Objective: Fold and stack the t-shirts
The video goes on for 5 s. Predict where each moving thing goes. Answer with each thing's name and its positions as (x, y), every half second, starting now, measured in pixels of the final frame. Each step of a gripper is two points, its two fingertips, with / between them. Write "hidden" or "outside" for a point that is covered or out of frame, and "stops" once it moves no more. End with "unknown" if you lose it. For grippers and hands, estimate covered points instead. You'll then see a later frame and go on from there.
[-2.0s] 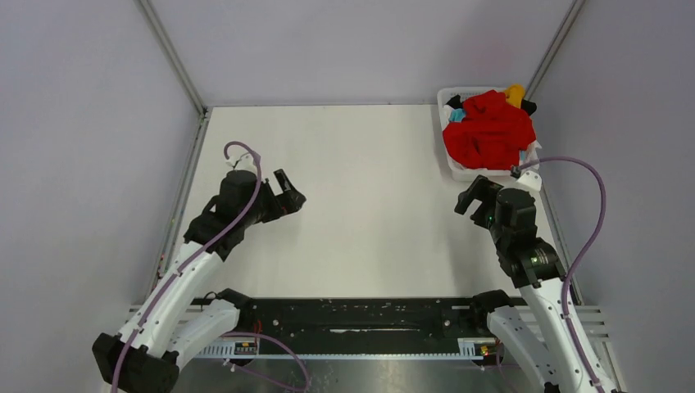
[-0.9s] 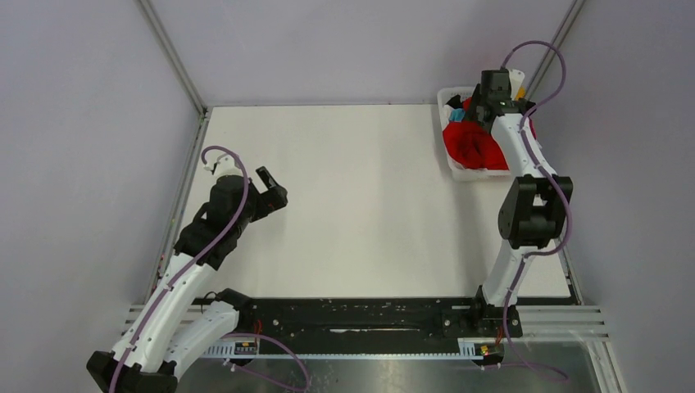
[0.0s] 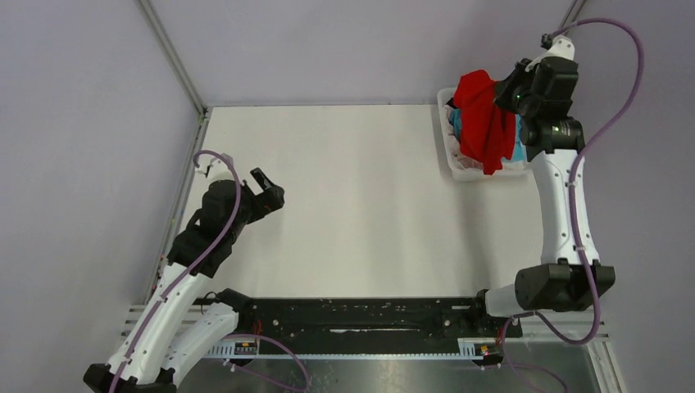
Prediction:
red t-shirt: (485, 119) (407, 145) (383, 234) (384, 232) (384, 232) (384, 232) (384, 232) (389, 233) (384, 232) (364, 230) (354, 229)
left gripper: (255, 169)/(282, 193) (250, 173)/(278, 196) (245, 176)/(275, 202) (326, 198)/(336, 229) (370, 226)/(368, 260) (374, 229)/(370, 258) (374, 235)/(369, 255) (367, 236)/(363, 246) (345, 223)/(340, 232) (293, 212)/(288, 221) (277, 218)/(273, 226)
right gripper: (495, 92)/(498, 102) (433, 72)/(440, 83) (409, 175)/(422, 186) (440, 216)/(458, 227) (439, 228)/(457, 236) (439, 228)/(457, 237) (439, 229)/(457, 238) (438, 233)/(456, 241) (431, 242)/(445, 255) (412, 247)/(414, 277) (407, 245)/(406, 274)

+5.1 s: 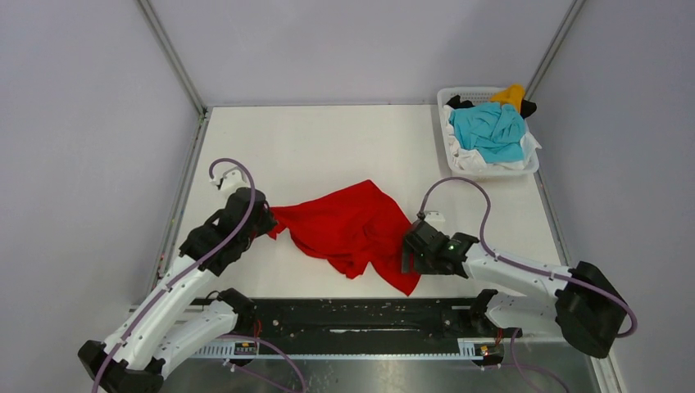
red t-shirt: (353, 229) (341, 228) (333, 219) (329, 209) (321, 219) (331, 218) (336, 202) (338, 195) stops
left gripper: (276, 219)/(271, 227) (266, 212)/(263, 219) (202, 207)/(204, 214) (133, 209)/(141, 215) (86, 210)/(99, 214) (194, 143)/(202, 146) (279, 118)/(292, 113) (312, 130)/(328, 141) (369, 202)/(363, 236) (403, 280)/(384, 303) (400, 284)/(383, 299)
right gripper: (406, 244)/(405, 273) (394, 224)/(401, 234) (451, 197)/(452, 206) (515, 175)/(511, 185) (555, 167)/(546, 177) (491, 177)/(489, 189) (425, 199)/(436, 212) (424, 210)/(443, 223) (436, 217)/(453, 227) stops

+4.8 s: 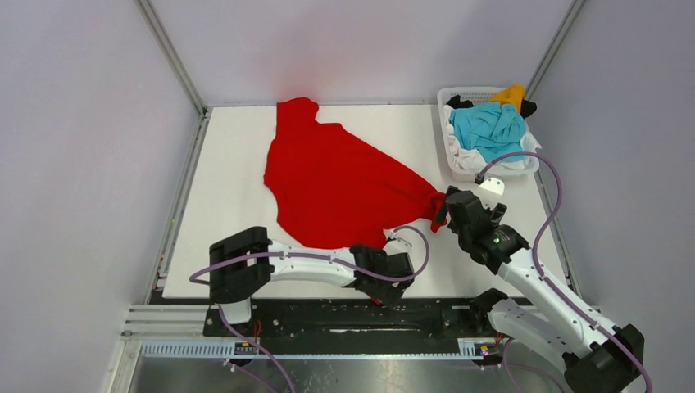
red t-shirt: (338, 195) (337, 193) (335, 187) (330, 180) (330, 180) (329, 179) (317, 190) (297, 211) (325, 233) (351, 253) (350, 245)
left gripper: (404, 287)/(384, 303) (393, 280)/(380, 292) (362, 256)/(353, 266) (314, 215)/(305, 227) (310, 214)/(302, 226) (306, 213)/(299, 225) (194, 179)/(198, 195) (99, 157)/(115, 176) (202, 145)/(213, 153) (301, 136)/(308, 133) (297, 136)/(306, 134)
right gripper: (438, 221)/(454, 230) (438, 221)/(454, 231) (437, 221)/(453, 231) (423, 243)/(440, 248) (410, 233)/(415, 255) (398, 223)/(403, 233) (461, 184)/(459, 193) (514, 160)/(504, 168) (468, 160)/(465, 170) (421, 161)/(426, 171) (405, 154)/(412, 165)

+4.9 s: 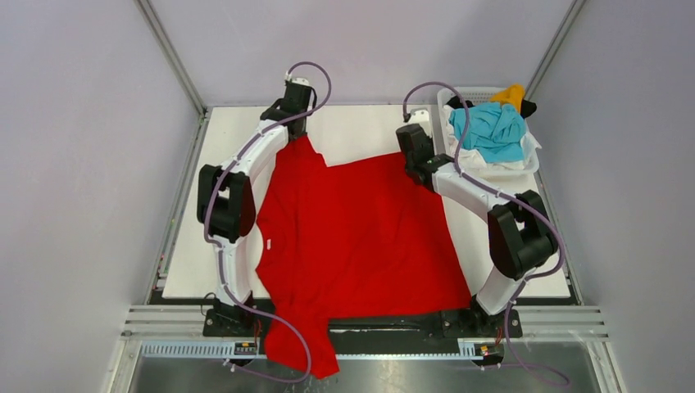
red t-shirt: (350, 245) (349, 242) (349, 242) (346, 242) (340, 236) (340, 225) stops
left gripper: (298, 137)/(305, 135) (294, 125)/(318, 124) (297, 180)/(278, 191) (295, 197)/(254, 215) (286, 166)/(247, 188) (301, 123)/(265, 146) (274, 149)/(241, 173) (279, 189)/(242, 215) (287, 215)/(247, 243) (300, 144)/(265, 173) (320, 121)/(289, 144)
right gripper: (405, 155)/(410, 166) (404, 142)/(428, 158) (398, 186)/(423, 194) (398, 209)/(424, 214) (402, 211)/(428, 217) (407, 208)/(431, 215) (406, 207)/(431, 215) (407, 216)/(431, 226) (407, 222)/(431, 233) (402, 201)/(426, 210) (393, 186)/(419, 191)

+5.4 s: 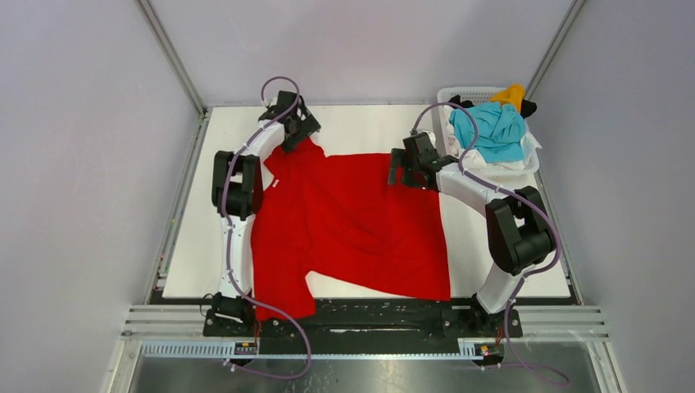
red t-shirt: (341, 224) (341, 224) (341, 224) (341, 224) (345, 222) (348, 220) (348, 219) (347, 218) (344, 215) (339, 185) (339, 185)
left gripper: (318, 127)/(289, 150) (320, 121)/(293, 147) (314, 125)/(285, 151) (315, 125)/(287, 151) (341, 119)/(313, 145) (368, 113)/(340, 140) (356, 117)/(328, 138) (339, 138)/(305, 151) (330, 128)/(299, 148) (316, 102)/(295, 130) (300, 119)/(273, 146)
right gripper: (391, 182)/(417, 186) (394, 181)/(419, 185) (393, 182)/(418, 185) (393, 182)/(418, 185) (392, 181)/(418, 184) (391, 180)/(417, 183) (390, 178)/(416, 180) (387, 176)/(415, 179) (380, 166)/(411, 172) (380, 135)/(408, 145) (387, 158)/(415, 166)

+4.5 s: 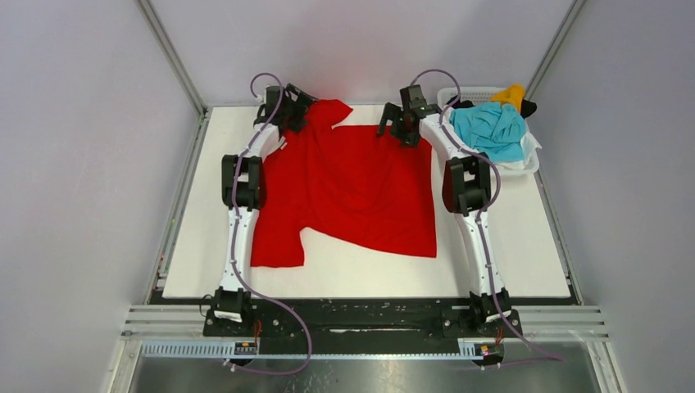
left gripper: (316, 101)/(295, 129) (300, 119)/(273, 147) (291, 146)/(258, 173) (292, 188)/(258, 213) (286, 208)/(251, 235) (288, 225)/(249, 251) (291, 250)/(251, 276) (285, 264)/(253, 291) (297, 236)/(263, 260) (301, 225)/(263, 250) (290, 242)/(256, 268)
right gripper: (380, 135)/(408, 144) (387, 158)/(415, 167) (391, 182)/(419, 189) (390, 205)/(420, 212) (391, 207)/(421, 214) (401, 213)/(429, 220) (410, 229)/(438, 236) (413, 238)/(441, 246) (413, 230)/(440, 238) stops

